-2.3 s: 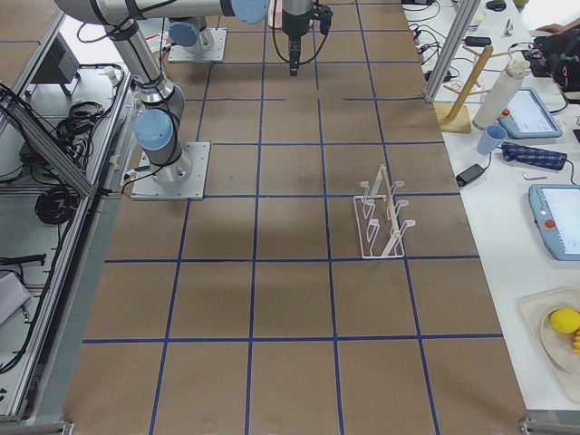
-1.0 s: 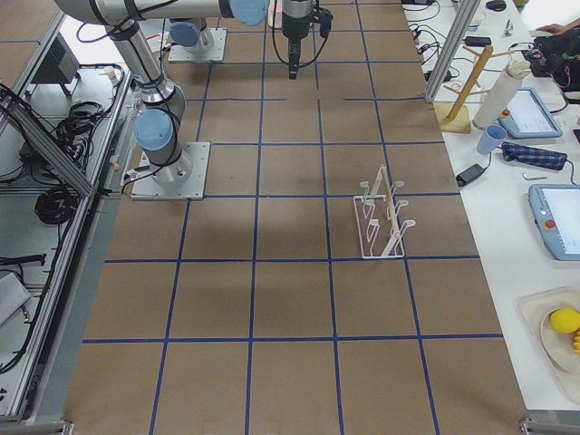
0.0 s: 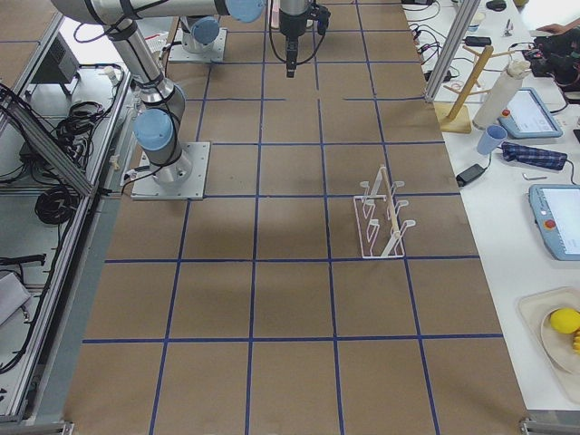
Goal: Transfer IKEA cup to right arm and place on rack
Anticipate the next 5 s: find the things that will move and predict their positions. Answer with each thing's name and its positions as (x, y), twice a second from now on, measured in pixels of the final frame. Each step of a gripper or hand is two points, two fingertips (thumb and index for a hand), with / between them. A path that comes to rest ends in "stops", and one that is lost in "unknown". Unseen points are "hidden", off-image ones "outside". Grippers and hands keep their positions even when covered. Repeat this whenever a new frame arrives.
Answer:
person's hand: (546, 32)/(536, 29) (550, 37)/(542, 37) (555, 42)/(549, 44) (560, 47)/(555, 50) (563, 47)/(558, 51) (556, 41)/(549, 42) (550, 35)/(541, 34) (546, 32)/(536, 29) stops
robot's right gripper: (291, 59)/(290, 77) (288, 57)/(287, 75) (288, 56)/(287, 74) (288, 56)/(287, 75) (288, 56)/(287, 74) (291, 40)/(289, 63) (301, 4)/(297, 33) outside outside outside/(303, 1) outside

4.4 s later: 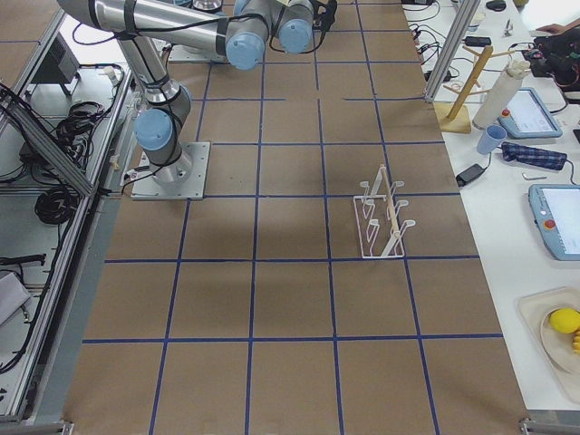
robot's right gripper: outside/(303, 2) outside outside/(313, 1) outside/(316, 3) outside/(315, 1) outside outside outside outside outside outside

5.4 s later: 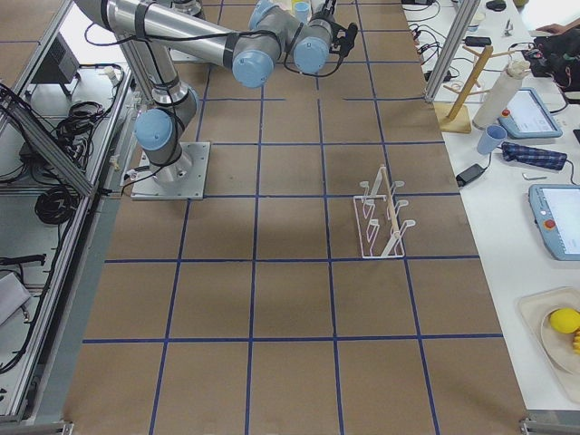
pale grey IKEA cup: hidden hidden (306, 82) (321, 107) (335, 129) (350, 152) (361, 170) (364, 174) (365, 178) (364, 182) (362, 186)
robot's right gripper: (333, 1)/(326, 21) (319, 36)/(315, 57) (314, 68)/(314, 86) (325, 93)/(330, 108) (346, 119)/(352, 133) (356, 143)/(361, 158) (366, 156)/(372, 171) (368, 161)/(374, 176) (368, 166)/(373, 181) (367, 171)/(372, 186) (366, 177)/(370, 192)

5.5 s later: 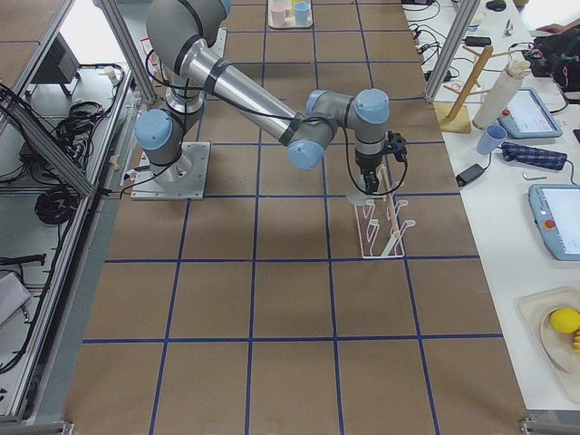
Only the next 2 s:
robot's right gripper: (365, 179)/(369, 195) (364, 173)/(370, 195) (356, 156)/(362, 179) (334, 114)/(335, 136) (315, 72)/(314, 91)

